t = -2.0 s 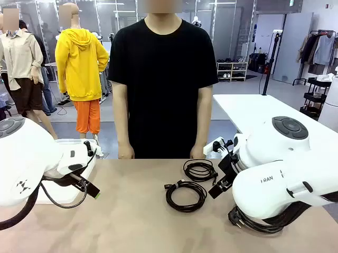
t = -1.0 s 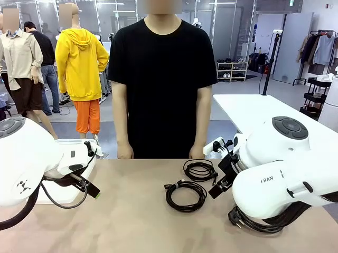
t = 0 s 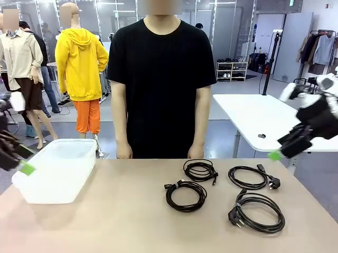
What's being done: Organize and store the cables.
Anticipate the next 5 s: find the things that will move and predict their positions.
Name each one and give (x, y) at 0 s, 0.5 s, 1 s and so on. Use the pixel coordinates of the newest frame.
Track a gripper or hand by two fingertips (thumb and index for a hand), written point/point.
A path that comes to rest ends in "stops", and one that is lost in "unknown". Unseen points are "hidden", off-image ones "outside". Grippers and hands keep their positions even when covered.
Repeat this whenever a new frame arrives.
black power cable: (253, 178) (253, 178) (253, 178) (252, 176) (244, 167) (229, 145) (218, 122) (215, 108) (222, 107) (230, 105) (234, 104)
hand on the left: (132, 159)/(128, 164) (135, 160)/(132, 164) (148, 159)/(144, 163) (159, 158)/(155, 162) (165, 159)/(161, 164) (191, 145)/(188, 150) (217, 123)/(216, 128) (233, 106)/(232, 113) (242, 108)/(242, 114) (252, 110)/(252, 116) (253, 116)/(254, 122)
hand on the right: (189, 158)/(193, 163) (192, 158)/(196, 162) (225, 153)/(230, 156) (257, 172)/(268, 173) (248, 163)/(257, 165) (231, 140)/(238, 141) (220, 116)/(227, 116) (219, 100)/(225, 102) (224, 99)/(230, 100) (229, 97)/(234, 98) (234, 97)/(238, 98)
robot's left gripper: (34, 172)/(33, 156) outside outside stops
robot's right gripper: (280, 144)/(272, 158) (333, 155)/(328, 168) outside outside outside outside outside (335, 156)/(325, 166) (301, 158)/(290, 166) (273, 168)/(257, 176) (252, 186)/(229, 189)

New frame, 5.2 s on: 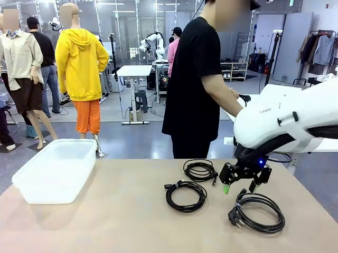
thick black power cable: (257, 212) (257, 212) (257, 212) (257, 212) (258, 212) (257, 208) (256, 198) (256, 196) (232, 190) (187, 201) (150, 216)
black power cable: (234, 104) (234, 104) (234, 104) (242, 99) (241, 93) (240, 96) (243, 92) hidden hidden hidden hidden
hand on the left: (251, 119)/(252, 125) (255, 122)/(256, 128) (255, 126)/(255, 132) (250, 92)/(249, 96) (246, 84)/(245, 89) (248, 85)/(246, 90) (248, 87)/(247, 92) (246, 87)/(246, 93) outside outside outside
hand on the right: (235, 97)/(239, 98) (234, 97)/(238, 98) (234, 98)/(239, 98) (241, 89)/(246, 90) (236, 81)/(242, 81) (237, 83)/(243, 84) (238, 81)/(244, 81) (237, 82)/(244, 80) outside outside outside
robot's right gripper: (251, 193)/(226, 192) (255, 205)/(228, 201) (254, 212)/(228, 208) (242, 213)/(235, 212) (242, 213)/(234, 212) (241, 206)/(236, 205) (238, 193)/(233, 192) (239, 193)/(234, 193) (222, 188)/(217, 187) (165, 201)/(160, 200) (133, 219)/(128, 219)

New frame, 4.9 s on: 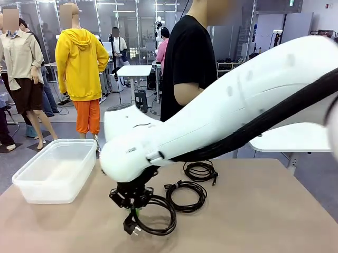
thick black power cable: (151, 215) (148, 222) stops
black power cable: hidden hidden hidden hidden (239, 98) (236, 97) (236, 96) (236, 94) (234, 92) stops
robot's left gripper: outside outside outside (13, 165)/(6, 154) (45, 175)/(32, 166) (77, 189)/(60, 181) (77, 188)/(60, 181) (104, 195)/(77, 194) (137, 212)/(106, 216) (144, 214)/(115, 218) (143, 221)/(117, 222)
robot's right gripper: (136, 216)/(131, 216) (137, 226)/(122, 227) (143, 218)/(122, 218) (165, 188)/(136, 185) (221, 182)/(196, 182) (269, 175)/(248, 182) (265, 179)/(244, 186) (287, 160)/(277, 173) outside outside outside

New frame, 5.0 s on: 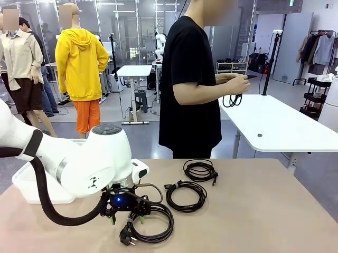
thick black power cable: (148, 222) (148, 222) (149, 221) (144, 211) (138, 198) (125, 183) (90, 159) (68, 148) (65, 155) (63, 163) (60, 171)
black power cable: (233, 92) (232, 93) (230, 94) (230, 94) (232, 94) (233, 94) (233, 93) (233, 95) (234, 100) (236, 105) (228, 118)
hand on the left: (247, 76)/(250, 83) (246, 79)/(249, 85) (245, 84)/(248, 91) (245, 83)/(250, 89) (247, 81)/(252, 85) (248, 79)/(252, 83) (247, 80)/(250, 84) (244, 84)/(246, 89) (239, 93)/(241, 98) (234, 101)/(235, 107) (223, 114)/(223, 121)
hand on the right: (235, 77)/(243, 76) (238, 78)/(246, 78) (237, 80)/(245, 81) (236, 80)/(244, 81) (236, 79)/(243, 80) (236, 79)/(243, 79) (237, 79)/(245, 79) (238, 83)/(246, 84) (238, 92)/(247, 94) (238, 101)/(248, 104) (232, 117)/(241, 117)
robot's left gripper: (143, 221)/(117, 222) (136, 223)/(130, 224) (138, 224)/(130, 224) (135, 210)/(131, 210) (122, 180)/(117, 180) (121, 182)/(116, 182) (98, 161)/(93, 161) (43, 137)/(38, 137) (44, 147)/(40, 147) (52, 161)/(48, 161) (55, 170)/(44, 170)

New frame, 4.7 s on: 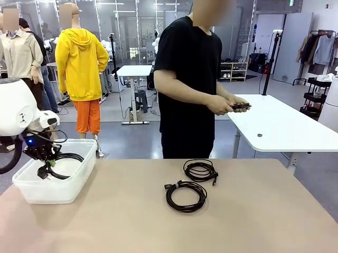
thick black power cable: (62, 166) (58, 174) stops
black power cable: (237, 107) (223, 125) (231, 148) (245, 173) (258, 197) stops
thin black coiled cable: (201, 171) (201, 171) (201, 171) (201, 171) (201, 171) (201, 171) (201, 171) (201, 171) (200, 171) (201, 167) (212, 149)
hand on the left: (231, 104)/(232, 110) (217, 120)/(217, 129) (196, 133)/(195, 140) (173, 144)/(171, 150) (150, 156)/(146, 159) (153, 161)/(149, 165) (159, 162)/(155, 166) (174, 159)/(173, 163) (204, 159)/(215, 160) (202, 169)/(203, 176) (210, 148)/(209, 156)
hand on the right: (238, 104)/(249, 108) (228, 125)/(235, 124) (235, 141)/(242, 143) (245, 157)/(253, 162) (256, 172)/(265, 182) (221, 149)/(225, 156) (210, 147)/(213, 151) (215, 154)/(220, 156) (222, 144)/(223, 148) (227, 142)/(225, 146) (230, 136)/(229, 142)
robot's left gripper: (53, 166)/(49, 166) (59, 169)/(39, 169) (59, 166)/(40, 165) (60, 164)/(38, 163) (60, 165)/(38, 164) (60, 160)/(38, 158) (48, 158)/(31, 153) (32, 177)/(22, 166) (11, 176)/(14, 159) stops

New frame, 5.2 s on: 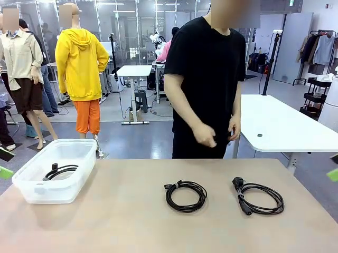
black power cable: (258, 197) (258, 197) (258, 197) (258, 197) (258, 197) (258, 197) (258, 197) (258, 197) (259, 198) (258, 193) (257, 184)
thin black coiled cable: (218, 139) (237, 118) (230, 115) (223, 113) (215, 110) (227, 106) (236, 100) (242, 96) hidden hidden hidden
hand on the left: (215, 137)/(215, 145) (236, 118)/(236, 126) (231, 114)/(232, 123) (227, 111)/(229, 119) (222, 108)/(225, 116) (234, 105)/(237, 111) (244, 99)/(246, 104) (252, 93)/(253, 98) (254, 89)/(254, 94) (258, 95)/(256, 100) (246, 118)/(246, 124)
hand on the right: (230, 131)/(230, 140) (240, 115)/(249, 119) (235, 113)/(242, 117) (229, 110)/(235, 115) (224, 108)/(228, 112) (234, 102)/(239, 108) (239, 96)/(243, 100) (244, 91)/(250, 94) (245, 88)/(251, 90) stops
robot's right gripper: (332, 163)/(330, 178) (282, 166)/(267, 174) (265, 178)/(244, 181) (259, 190)/(236, 192) (256, 196)/(233, 196) (256, 194)/(233, 193) (253, 194)/(230, 192) (244, 197)/(238, 197) (244, 199)/(239, 199) (243, 192)/(239, 192) (242, 178)/(237, 178)

